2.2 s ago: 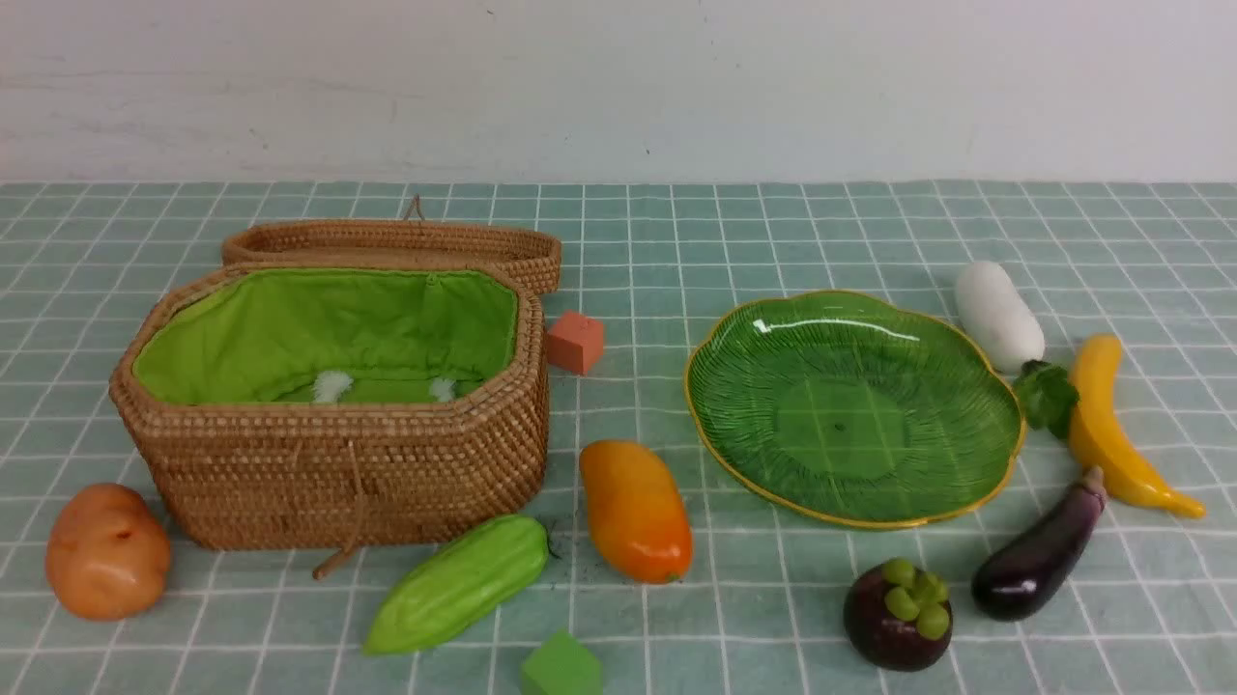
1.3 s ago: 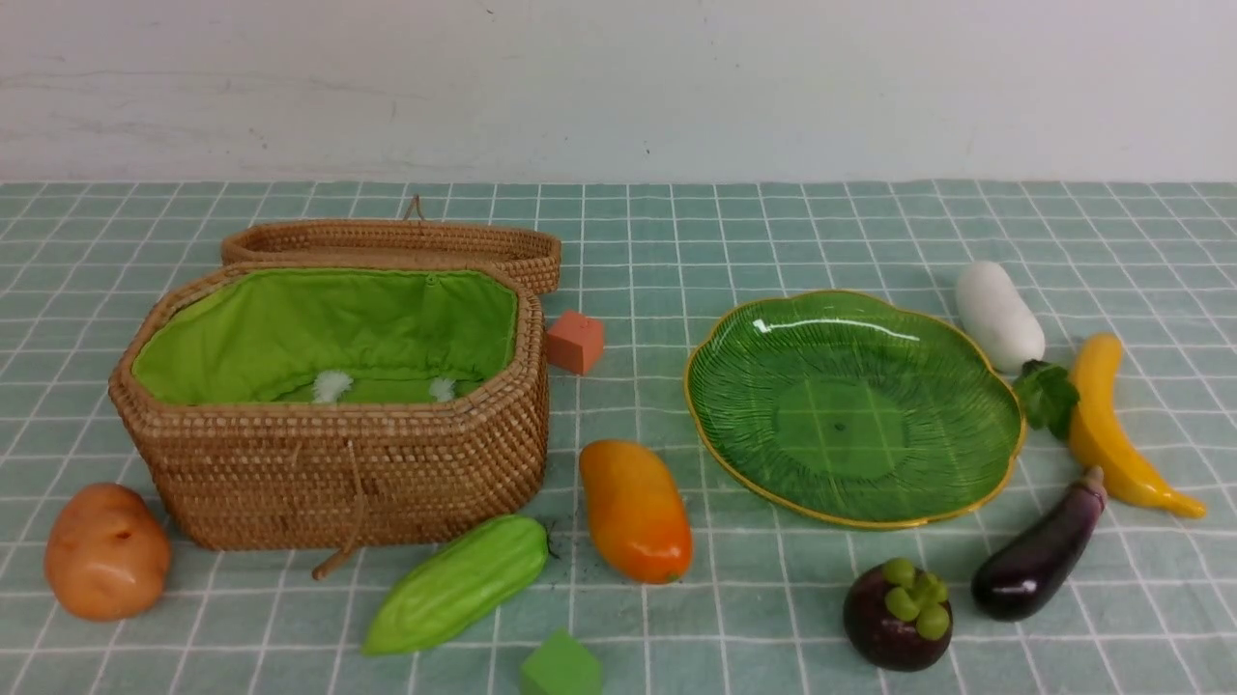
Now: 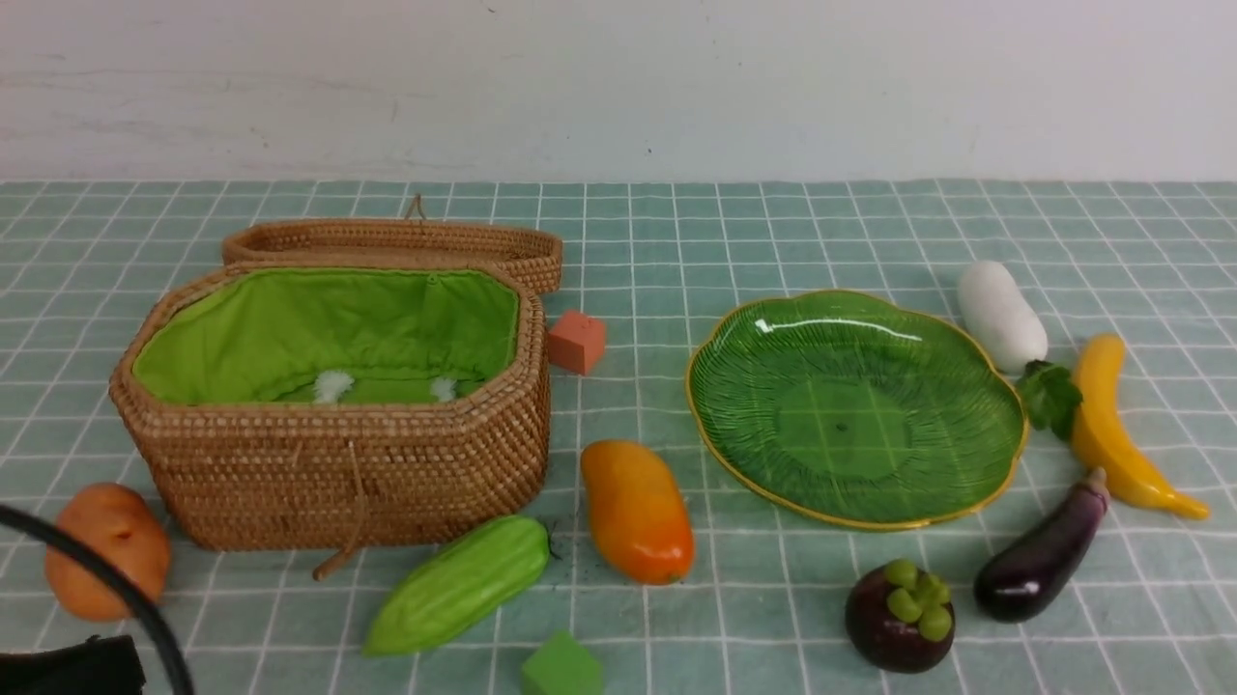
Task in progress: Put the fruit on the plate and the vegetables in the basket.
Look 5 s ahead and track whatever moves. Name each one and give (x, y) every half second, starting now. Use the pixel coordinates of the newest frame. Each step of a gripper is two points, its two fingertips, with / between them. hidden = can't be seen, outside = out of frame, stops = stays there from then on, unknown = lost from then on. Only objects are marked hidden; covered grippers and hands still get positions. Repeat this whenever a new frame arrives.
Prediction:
brown potato: (108, 552) (108, 552) (108, 552) (108, 552) (108, 552) (108, 552) (106, 553) (90, 561) (66, 574) (99, 481) (220, 289)
robot's left gripper: (123, 670)/(123, 670) (157, 639)/(157, 639) outside (38, 607)/(94, 577) (23, 581)/(133, 528) (33, 540)/(138, 499) (47, 562)/(148, 522) (56, 571)/(149, 534) (45, 577)/(142, 547) outside/(65, 516) (219, 230)/(291, 309)

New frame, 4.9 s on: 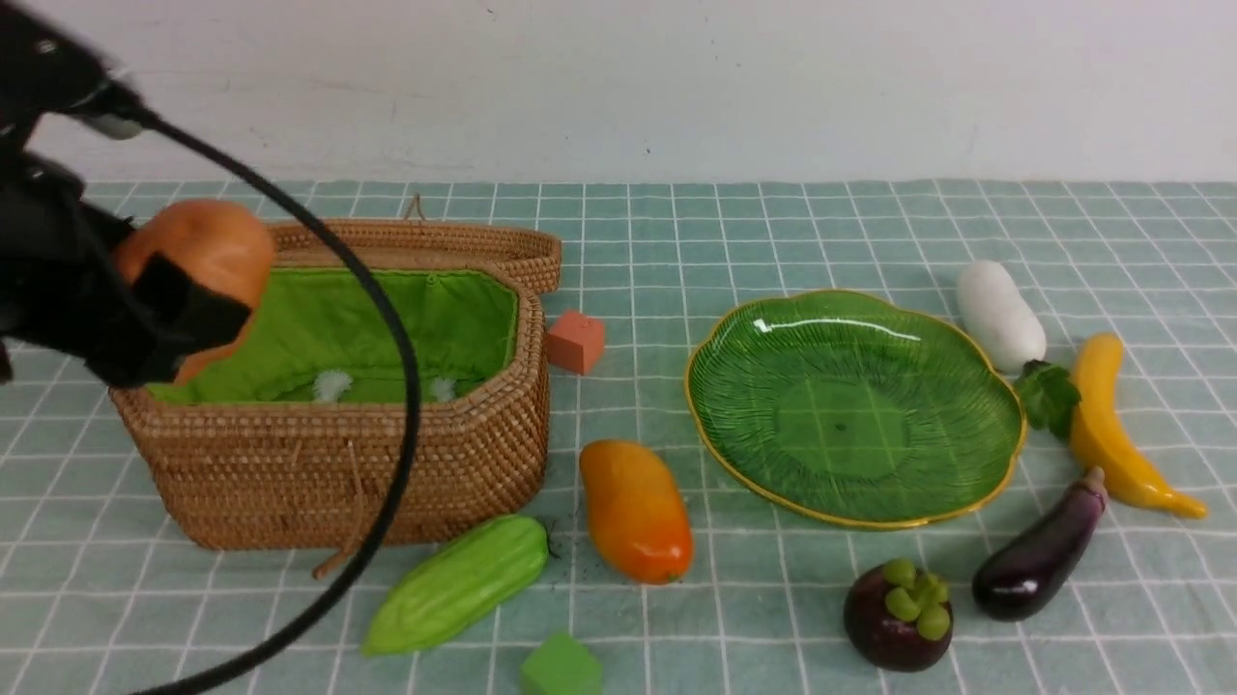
brown potato: (193, 280) (329, 324) (298, 382) hidden hidden hidden hidden hidden hidden hidden (311, 411)
green gourd: (460, 583) (460, 583) (460, 583) (460, 583) (460, 583) (460, 583) (460, 585) (460, 588) (443, 526) (416, 457) (388, 388)
robot's left gripper: (148, 251)/(237, 321) (301, 288)/(351, 360) (275, 235)/(326, 289) (406, 566)/(406, 566) (433, 576)/(488, 643) (415, 576)/(476, 644) (429, 551)/(486, 620) (435, 595)/(480, 642) (342, 306)/(388, 376) (272, 320)/(303, 384) (277, 331)/(354, 381)

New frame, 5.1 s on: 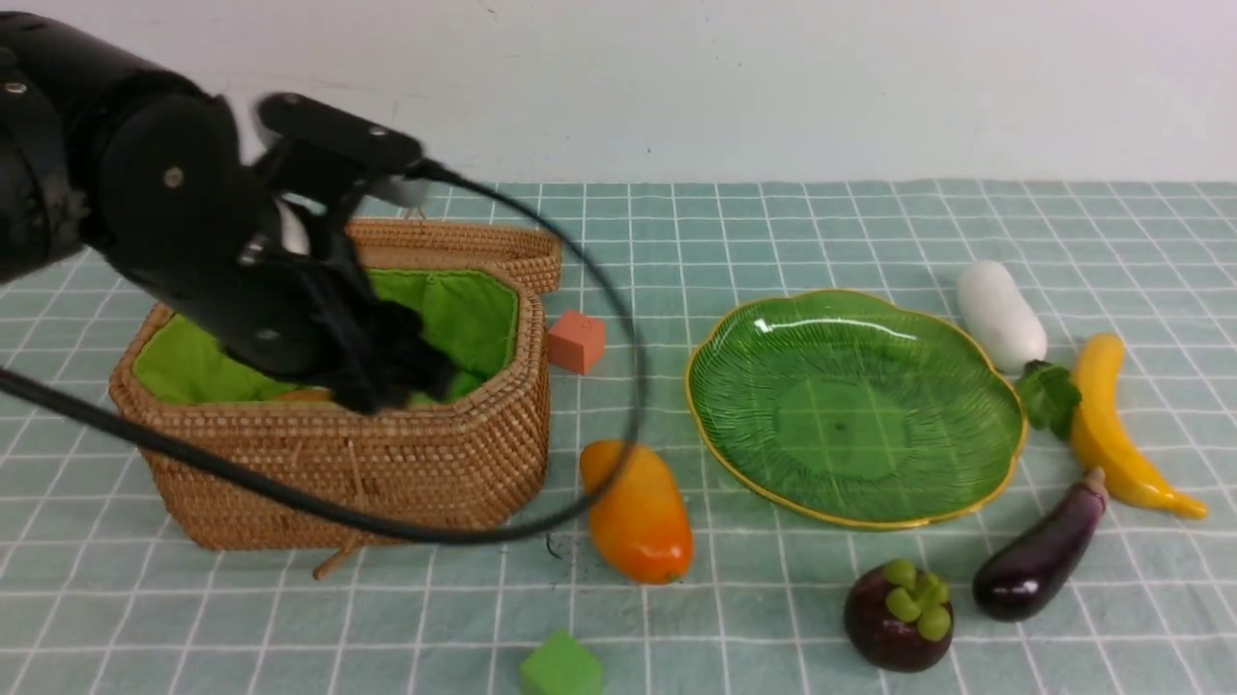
green gourd: (383, 375) hidden hidden hidden hidden hidden hidden hidden (406, 390) stops
orange mango: (636, 510) (636, 510) (636, 510) (729, 453) (822, 396) (837, 402) (842, 412) (860, 405) (878, 398) (897, 417) (903, 423)
dark purple mangosteen: (899, 616) (899, 616) (899, 616) (899, 616) (899, 616) (899, 616) (899, 616) (899, 616) (899, 616) (899, 616) (897, 562)
robot's left gripper: (366, 374)/(419, 398) (675, 539)/(709, 551) (602, 482)/(697, 510) (594, 519)/(673, 542) (763, 371)/(853, 409) (817, 363)/(887, 400) (807, 359)/(891, 400) (646, 139)/(646, 139) (283, 587)/(283, 587) (234, 675)/(234, 675) outside
robot's right gripper: outside outside outside outside outside outside outside outside (971, 606)/(1017, 591) (848, 618)/(955, 602) (843, 649)/(930, 633)

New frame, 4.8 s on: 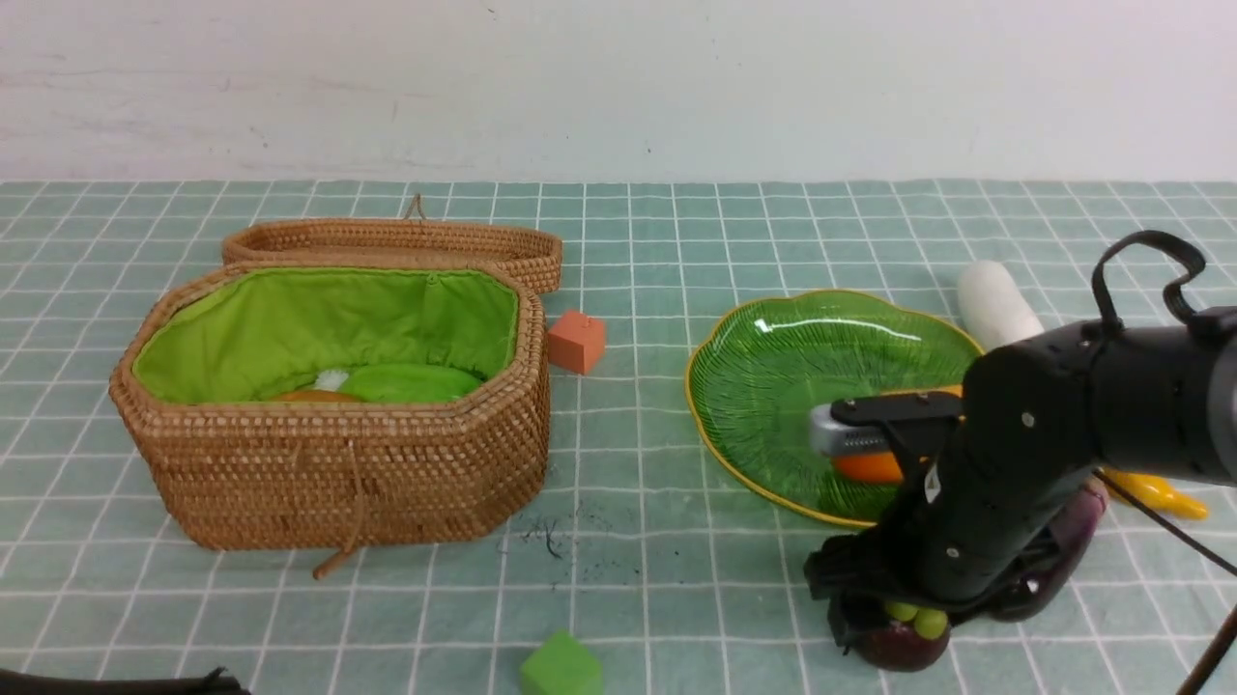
orange mango: (903, 434) (904, 405) (887, 391) stops
dark purple mangosteen: (899, 616) (895, 481) (784, 431) (769, 409) stops
purple eggplant: (1042, 552) (1042, 552) (1042, 552) (1042, 552) (1042, 552) (1059, 568) (1096, 546) (575, 319) (336, 286) hidden hidden
robot's left gripper: outside (241, 615)/(241, 615) (258, 600)/(258, 600) (258, 623)/(258, 623) outside outside (299, 692)/(299, 692) (162, 567)/(162, 567) (138, 554)/(138, 554) (243, 614)/(243, 614) (330, 692)/(330, 692)
robot's right gripper: (838, 635)/(927, 620) (820, 495)/(910, 481) (740, 399)/(827, 378) (972, 378)/(1043, 366) (1070, 528)/(1150, 563) (1016, 548)/(1083, 574) (1041, 541)/(1104, 556) (475, 226)/(518, 197) (301, 315)/(354, 249) (634, 108)/(673, 69) (1155, 371)/(1223, 372)

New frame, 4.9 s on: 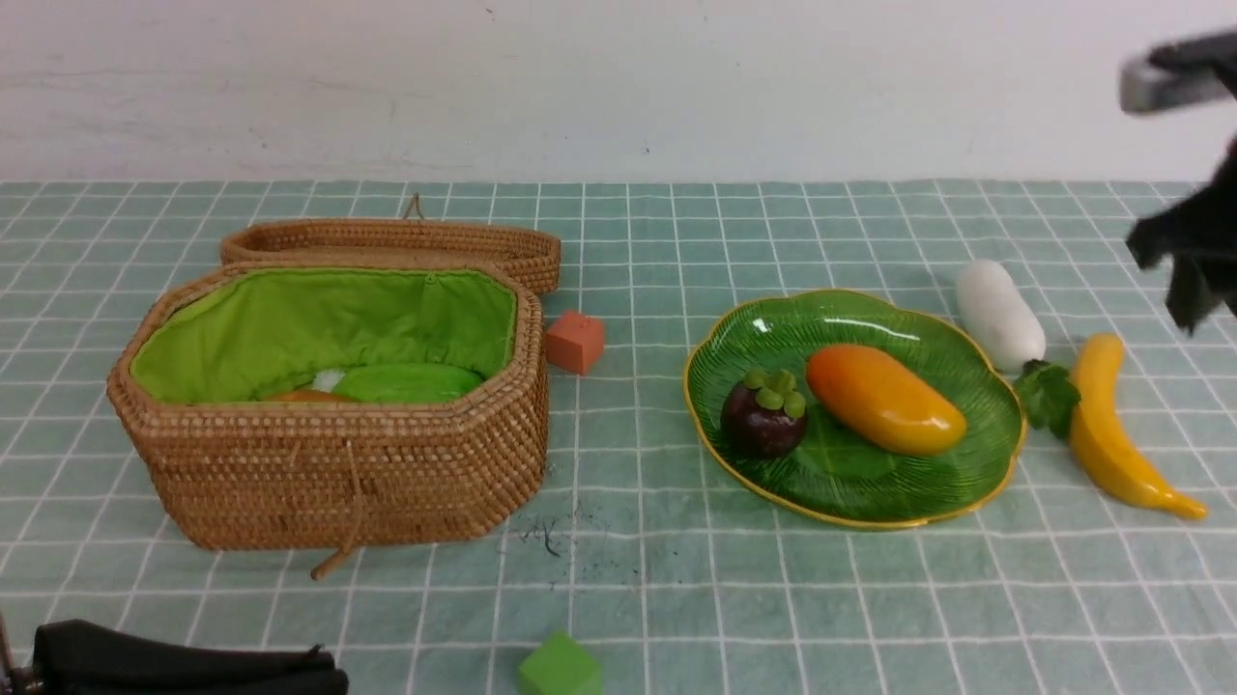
yellow banana: (1115, 436) (1115, 436) (1142, 448) (1183, 328) (934, 374) (845, 419) (852, 436) stops
white radish with leaves: (1011, 336) (1011, 336) (1011, 336) (1011, 336) (1011, 336) (1011, 336) (1013, 321) (1016, 296) (937, 277) (530, 281) (326, 306)
robot's left gripper: (328, 692)/(328, 692) (331, 690)/(331, 690) (330, 690)/(331, 690) (330, 688)/(330, 688) (334, 691)/(334, 692) (344, 624)/(345, 626) (330, 510)/(331, 511) (330, 509)/(331, 510) (308, 562)/(310, 564) (67, 505)/(71, 505) (65, 491)/(68, 492)
robot's right gripper: (1169, 314)/(1222, 304) (1078, 444)/(1150, 447) (1096, 487)/(1137, 486) (1100, 373)/(1143, 364) (828, 438)/(852, 414) (876, 415)/(927, 372) (996, 279)/(1061, 283) (972, 336)/(1029, 341) (844, 213)/(895, 214) (277, 239)/(328, 188) (312, 299)/(384, 234)

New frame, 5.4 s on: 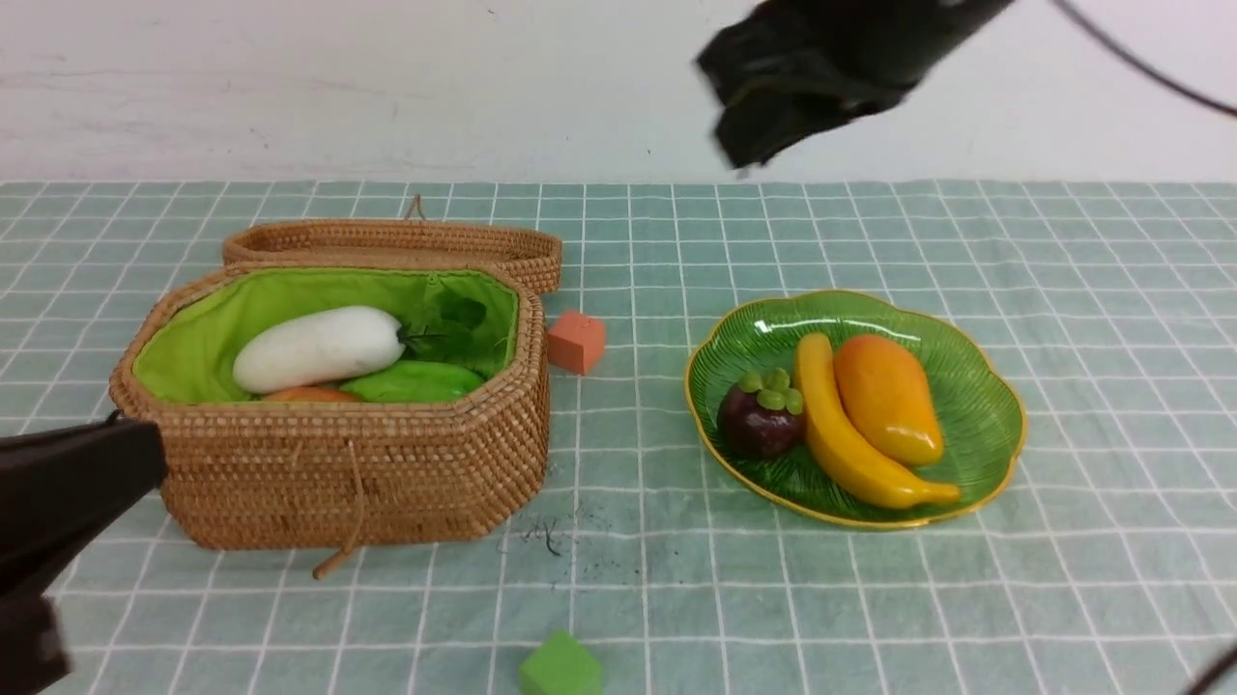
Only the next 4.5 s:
robot's left gripper: (142, 448)/(143, 448) (27, 645)/(27, 646) outside outside outside outside outside outside outside outside
robot's right gripper: (733, 147)/(751, 140) (1219, 535)/(1221, 535) outside outside outside stops

